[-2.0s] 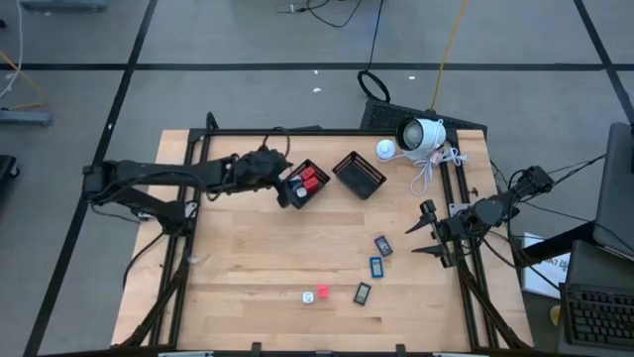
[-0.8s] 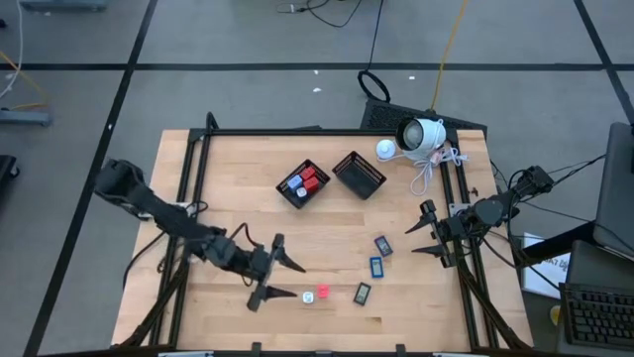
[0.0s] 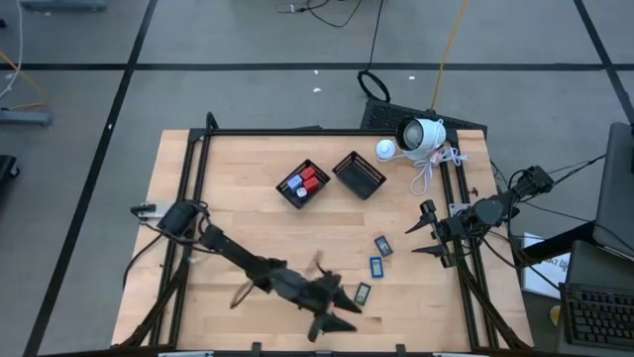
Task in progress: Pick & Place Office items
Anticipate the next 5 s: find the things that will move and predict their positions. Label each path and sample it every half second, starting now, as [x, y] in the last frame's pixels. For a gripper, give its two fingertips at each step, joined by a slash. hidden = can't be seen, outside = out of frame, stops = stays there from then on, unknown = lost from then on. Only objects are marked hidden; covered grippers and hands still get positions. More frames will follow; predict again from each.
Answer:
robot's left gripper: [361, 315]/[355, 332] [331, 284]/[331, 303] [330, 278]/[329, 297] [327, 282]/[327, 300] [325, 282]/[326, 299] [326, 284]/[327, 295] [315, 256]/[318, 267] [293, 200]/[297, 210] [285, 186]/[290, 193] stops

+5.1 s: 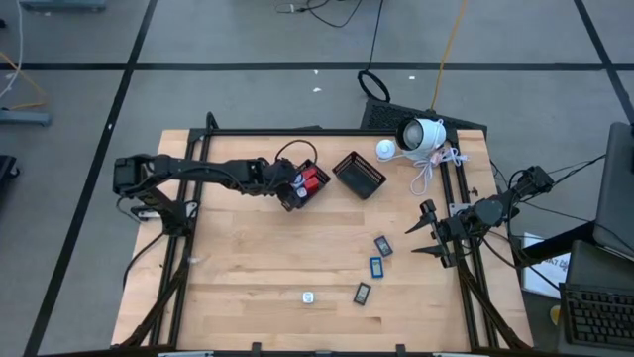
robot's left gripper: [286, 182]/[292, 189] [285, 187]/[292, 194] [287, 182]/[295, 192] [296, 172]/[306, 179] [331, 207]/[334, 219] [343, 247]/[343, 261] [317, 278]/[316, 294] [315, 289]/[314, 305] [312, 286]/[312, 302] [314, 284]/[313, 300] [316, 277]/[316, 290]

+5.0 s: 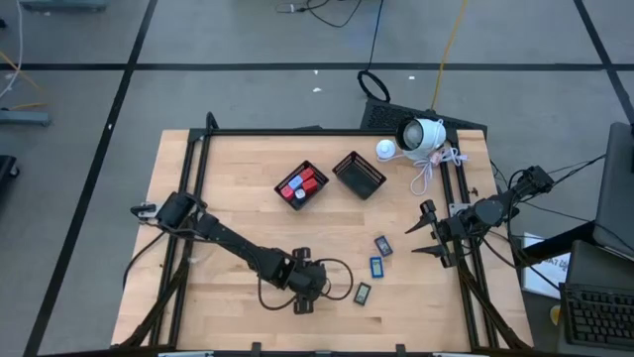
robot's left gripper: [316, 277]/[316, 290] [311, 278]/[312, 293] [300, 267]/[302, 287] [307, 270]/[304, 285] [301, 270]/[296, 283] [303, 268]/[297, 281] [304, 271]/[300, 279] [304, 218]/[304, 227] [287, 179]/[291, 187] [292, 193]/[295, 199] [294, 195]/[297, 201]

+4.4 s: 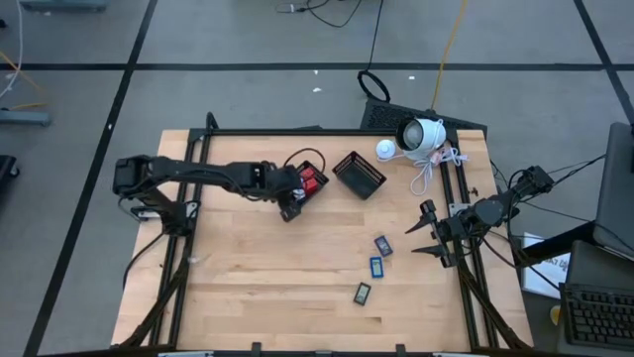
robot's left gripper: [291, 191]/[295, 197] [293, 195]/[297, 201] [293, 196]/[296, 203] [293, 196]/[297, 202] [294, 197]/[298, 204] [296, 196]/[300, 203] [291, 199]/[296, 207] [289, 197]/[297, 209] [287, 182]/[292, 197] [277, 175]/[280, 191] [267, 178]/[267, 195]

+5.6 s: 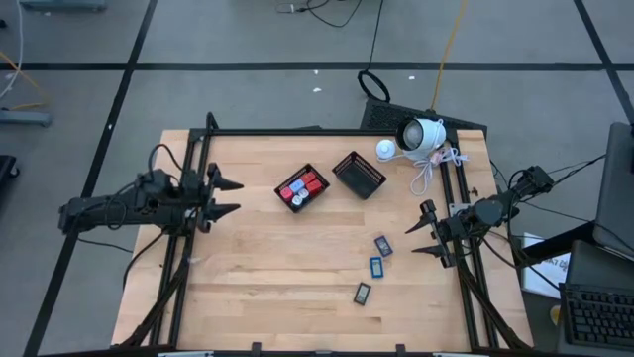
robot's left gripper: [245, 187]/[242, 205] [249, 198]/[246, 218] [242, 195]/[239, 213] [248, 198]/[246, 216] stops
robot's right gripper: [413, 250]/[407, 234] [413, 250]/[407, 234] [413, 250]/[407, 234] [413, 250]/[407, 234] [413, 250]/[407, 234] [440, 237]/[429, 221] [434, 229]/[423, 215] [387, 256]/[379, 240] [350, 246]/[356, 232] [374, 250]/[384, 243] [383, 250]/[392, 243]

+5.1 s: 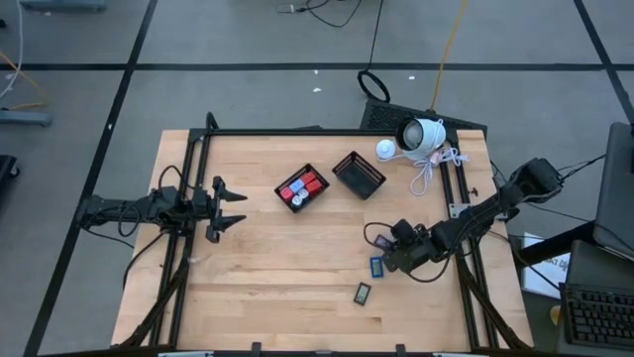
dark purple ink pad: [383, 244] [384, 240] [384, 236] [382, 228] [368, 204] [355, 180] [351, 172] [354, 175] [354, 177] hidden [357, 178]
robot's right gripper: [385, 247]/[393, 240] [379, 245]/[386, 235] [380, 240]/[386, 232] [376, 235]/[381, 228] [356, 215]/[360, 208] [339, 184]/[344, 177] [348, 166]/[354, 161] [345, 172]/[351, 168] [345, 173]/[353, 168] [325, 181]/[329, 174] [319, 244]/[317, 232]

